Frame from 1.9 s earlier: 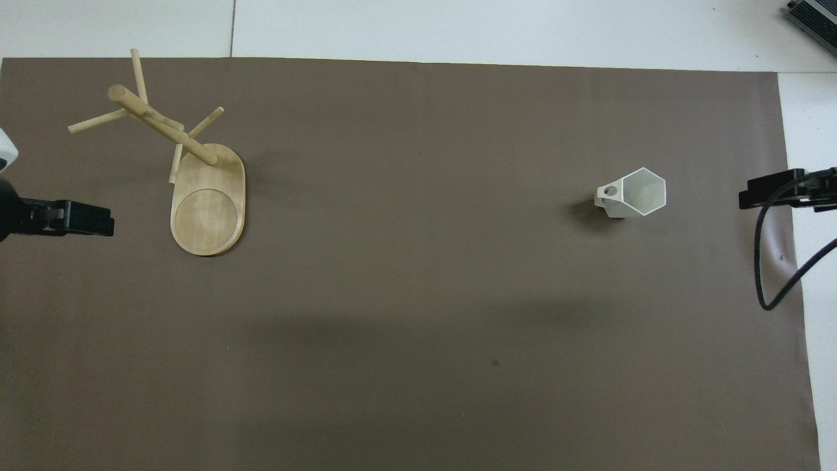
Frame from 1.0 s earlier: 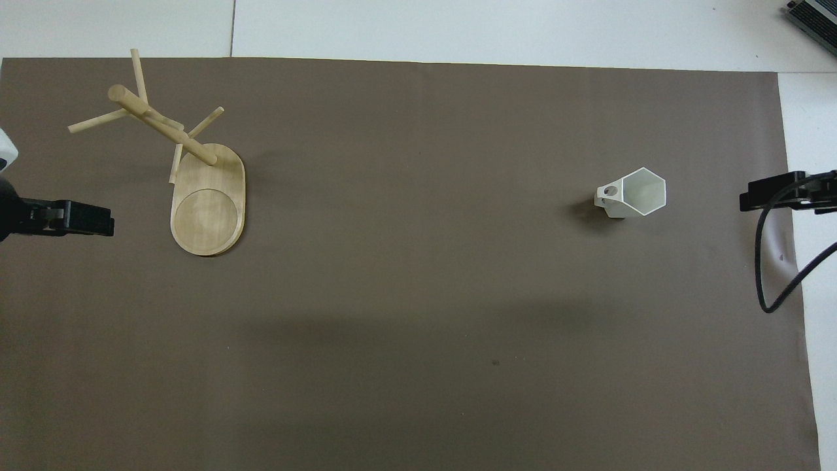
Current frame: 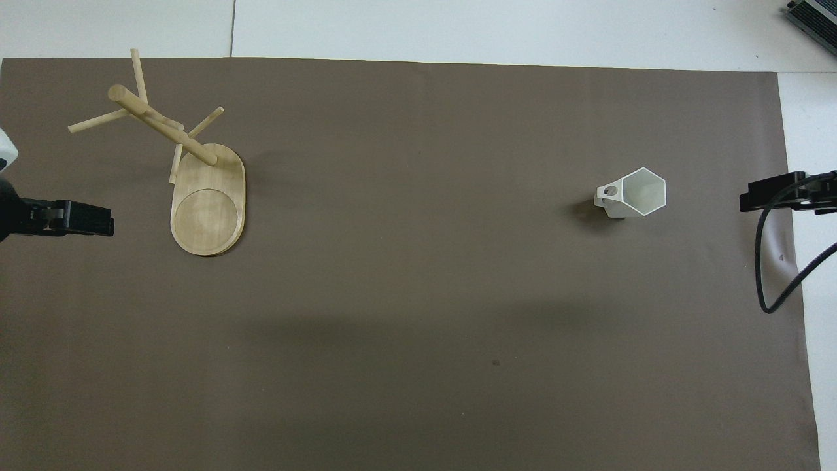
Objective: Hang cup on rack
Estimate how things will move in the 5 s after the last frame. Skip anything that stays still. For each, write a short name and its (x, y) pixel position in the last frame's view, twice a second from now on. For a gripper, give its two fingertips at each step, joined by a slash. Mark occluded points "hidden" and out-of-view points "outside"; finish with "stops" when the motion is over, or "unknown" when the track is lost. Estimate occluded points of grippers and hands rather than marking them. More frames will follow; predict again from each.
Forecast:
robot's right gripper: (816, 205)/(745, 203) (816, 205)/(746, 203) (815, 201)/(745, 199) (811, 198)/(742, 195) (803, 195)/(735, 192) (772, 203)/(711, 200) (752, 199)/(697, 193) (737, 193)/(685, 187) (719, 192)/(669, 185) (702, 197)/(653, 191) (693, 196)/(646, 191)

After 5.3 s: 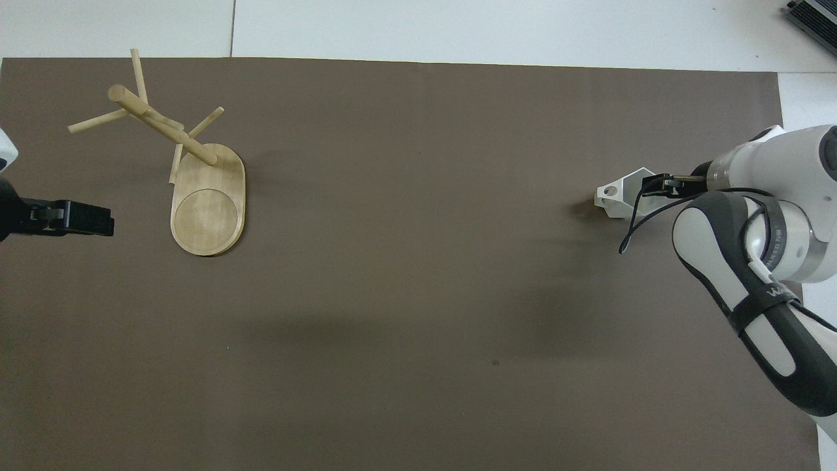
white hexagonal cup: (633, 194) (633, 194) (634, 194) (641, 193) (643, 191) (649, 184) (661, 174) (674, 169) (663, 163) (644, 158) (590, 157)
robot's right gripper: (693, 197)/(646, 191) (685, 196)/(649, 192) (672, 196)/(658, 194) (666, 194)/(664, 194) (669, 192)/(667, 191) (675, 184)/(672, 184) (689, 173)/(687, 173) (707, 169)/(704, 169) (696, 161)/(694, 161) (651, 156)/(648, 156) (596, 157)/(594, 157)

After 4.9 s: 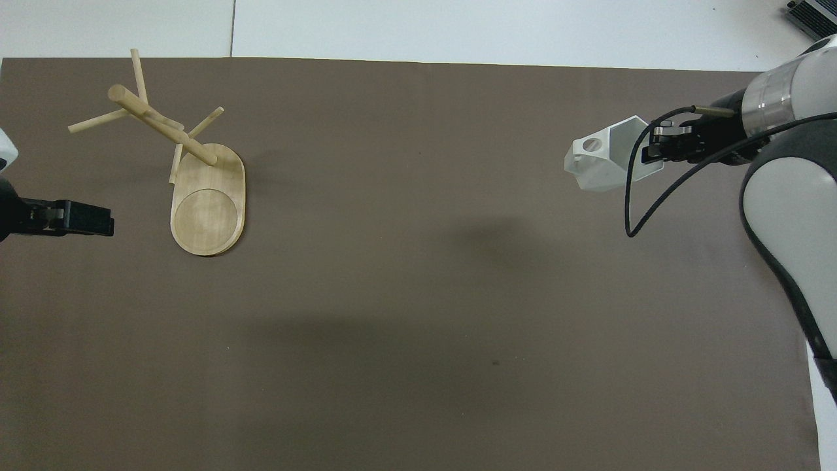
white hexagonal cup: (616, 154) (513, 165) (461, 172) (421, 183) (394, 187) (339, 197) (336, 199) (336, 199) (333, 197) (326, 195) (321, 197)
robot's left gripper: (93, 225)/(15, 225) (93, 225)/(15, 225) (93, 225)/(15, 225) (95, 228)/(16, 228) (129, 259)/(58, 283) (167, 262)/(128, 331) (143, 226)/(138, 302) (178, 183)/(181, 254) (251, 183)/(256, 254) (279, 184)/(285, 256) (287, 184)/(294, 256)
robot's right gripper: (609, 156)/(607, 155) (545, 167)/(542, 166) (498, 175)/(496, 174) (457, 190)/(455, 189) (397, 196)/(395, 195) (378, 208)/(376, 207) (378, 208)/(376, 207) (378, 208)/(376, 207) (378, 208)/(376, 207) (364, 205)/(362, 204) (362, 207)/(360, 206)

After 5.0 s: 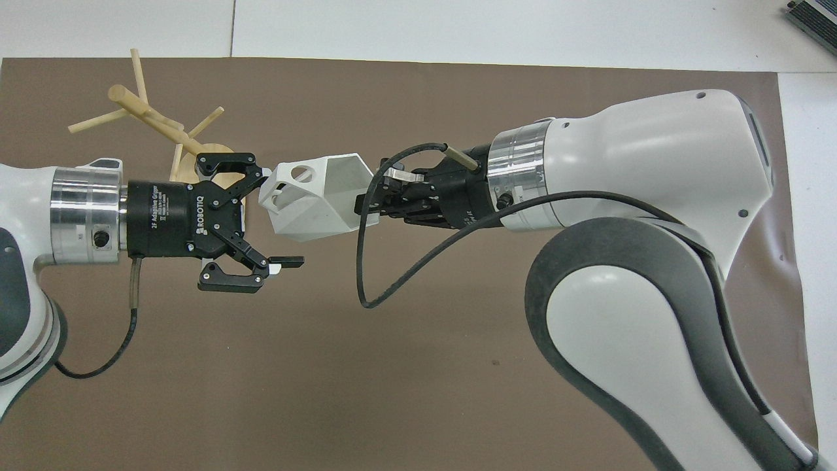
white hexagonal cup: (320, 198) (320, 201) (322, 203) (317, 209) (307, 218) (269, 217) (242, 187) (217, 164) (221, 156) (217, 144) (209, 137)
robot's left gripper: (287, 184)/(294, 255) (292, 189)/(298, 242) (293, 191)/(299, 244) (291, 195)/(297, 247) (275, 206)/(280, 255) (239, 216)/(247, 260) (201, 189)/(225, 221) (182, 175)/(212, 199) (190, 166)/(222, 183) (182, 161)/(215, 175) (180, 159)/(214, 171)
robot's right gripper: (362, 207)/(360, 206) (363, 211)/(361, 210) (367, 212)/(356, 206) (394, 220)/(342, 193) (395, 220)/(342, 193) (395, 219)/(343, 191) (413, 212)/(358, 190) (444, 195)/(388, 186) (497, 170)/(439, 170) (557, 142)/(502, 145) (626, 123)/(571, 129)

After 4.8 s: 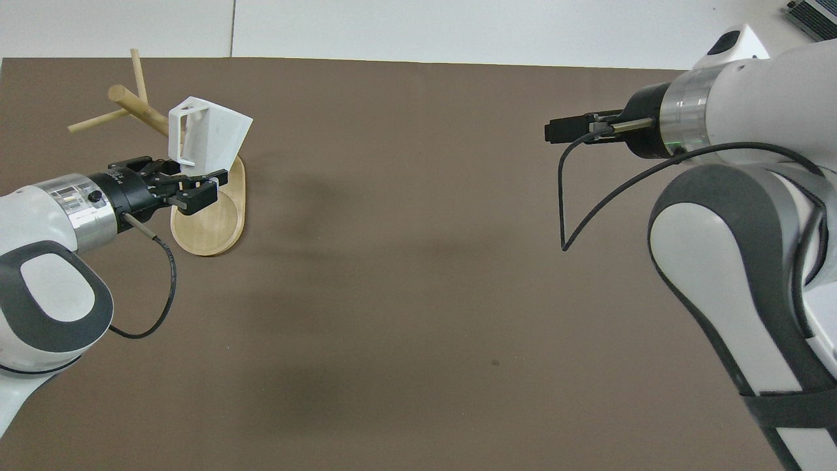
white hexagonal cup: (209, 137) (209, 137) (206, 136) (196, 131) (191, 132) stops
robot's left gripper: (180, 159)/(214, 172) (179, 160)/(213, 169) (173, 157)/(207, 163) (169, 156)/(203, 158) (157, 155)/(202, 157) (150, 159)/(197, 167) (97, 163)/(148, 181) (56, 165)/(109, 199) (38, 145)/(64, 213) (5, 148)/outside (9, 171)/outside
robot's right gripper: (600, 129)/(545, 133) (673, 121)/(618, 128) (716, 127)/(656, 137) (734, 139)/(672, 149) (749, 163)/(687, 172) (763, 172)/(698, 182) (769, 184)/(703, 189) (769, 192)/(703, 197) (772, 193)/(705, 194) (780, 194)/(713, 193) (781, 194)/(714, 194)

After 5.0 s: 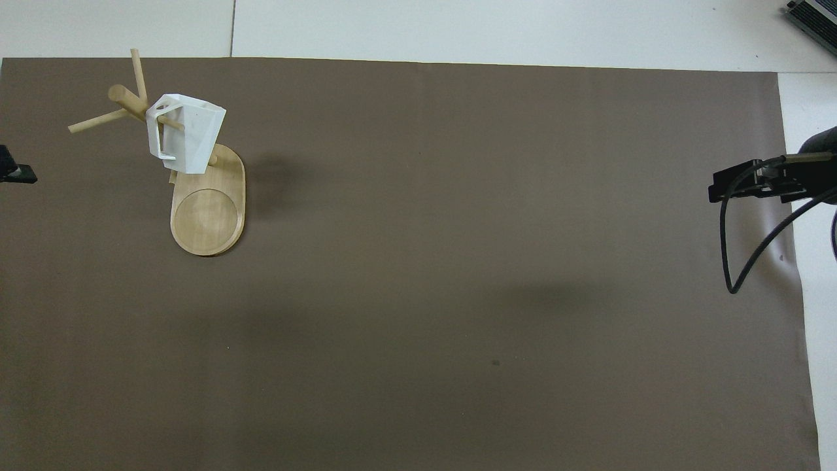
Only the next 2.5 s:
robot's left gripper: (9, 172)/outside (24, 194)/outside (44, 225)/outside (66, 222)/outside (73, 225)/outside (67, 231)/outside

